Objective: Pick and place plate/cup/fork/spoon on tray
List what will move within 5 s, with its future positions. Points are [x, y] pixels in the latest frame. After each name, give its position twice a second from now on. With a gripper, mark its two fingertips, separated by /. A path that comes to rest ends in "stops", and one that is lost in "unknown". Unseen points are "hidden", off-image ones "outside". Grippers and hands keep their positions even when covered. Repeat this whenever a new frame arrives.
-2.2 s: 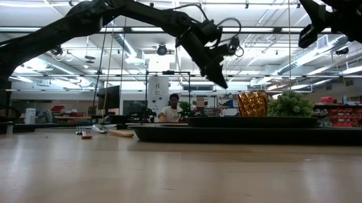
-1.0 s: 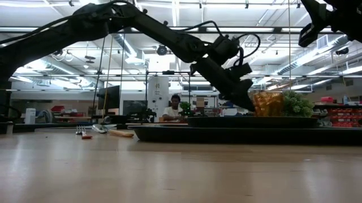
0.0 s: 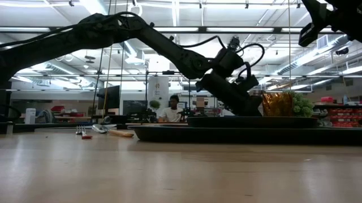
dark round plate: [252, 122] [252, 122] [252, 122] [253, 122] [254, 122] [256, 122] [280, 123] [294, 123] stops
left gripper: [264, 119]/[263, 117] [251, 115]/[250, 114] [238, 112]/[237, 110] [223, 112]/[222, 111] [206, 119]/[206, 119] [188, 127]/[189, 126] [209, 128]/[210, 127] [205, 124]/[206, 123] [175, 115]/[177, 115] [145, 106]/[147, 105] [114, 96]/[116, 95]

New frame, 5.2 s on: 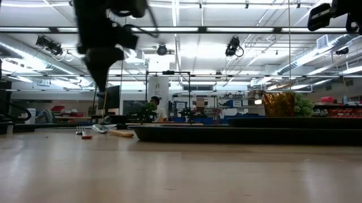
red-handled fork: [83, 134] [83, 134] [83, 134] [77, 134] [82, 126] [132, 95] [182, 89] [202, 107] [202, 118] [196, 125] [197, 128]
left gripper: [101, 92]/[103, 91] [87, 110]/[97, 110] [72, 129]/[90, 128] [78, 133]/[86, 133] [88, 126]/[91, 126] [135, 93]/[138, 92] [182, 85]/[185, 84] [204, 101]/[208, 101] [204, 113]/[209, 113] [195, 124]/[199, 123] [190, 122]/[203, 122]

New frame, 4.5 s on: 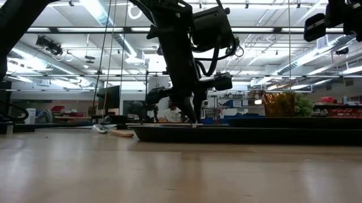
wooden-handled spoon: [112, 131] [112, 131] [112, 131] [112, 131] [111, 132] [111, 132] [110, 128] [130, 115] [165, 112] [175, 125] [180, 129]
left gripper: [195, 124]/[199, 123] [190, 122]/[203, 122] [129, 103]/[139, 106] [94, 119]/[98, 117] [100, 127]/[108, 125] [106, 134]/[117, 133] [109, 128]/[115, 129] [131, 115]/[136, 116] [165, 113]/[171, 113] [171, 127]/[178, 127] [169, 127]/[180, 127]

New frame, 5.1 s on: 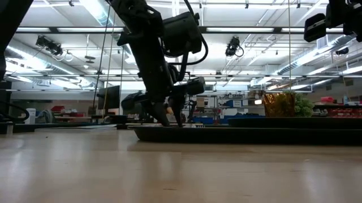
left gripper: [169, 127]/[182, 127] [192, 107]/[199, 109] [237, 64]/[239, 62] [210, 37]/[213, 34] [185, 13]/[188, 10] outside outside outside [95, 8]/[94, 7] [80, 9]/[79, 7] [67, 16]/[65, 14]
right gripper: outside outside [288, 11]/[294, 3] [287, 13]/[293, 6] [286, 24]/[291, 17] [284, 30]/[289, 23] [284, 30]/[289, 23] [284, 28]/[289, 21] stops

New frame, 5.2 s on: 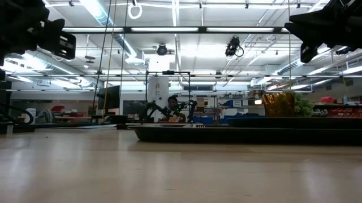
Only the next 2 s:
left gripper: [64, 21]/[62, 19] [59, 13]/[57, 12] stops

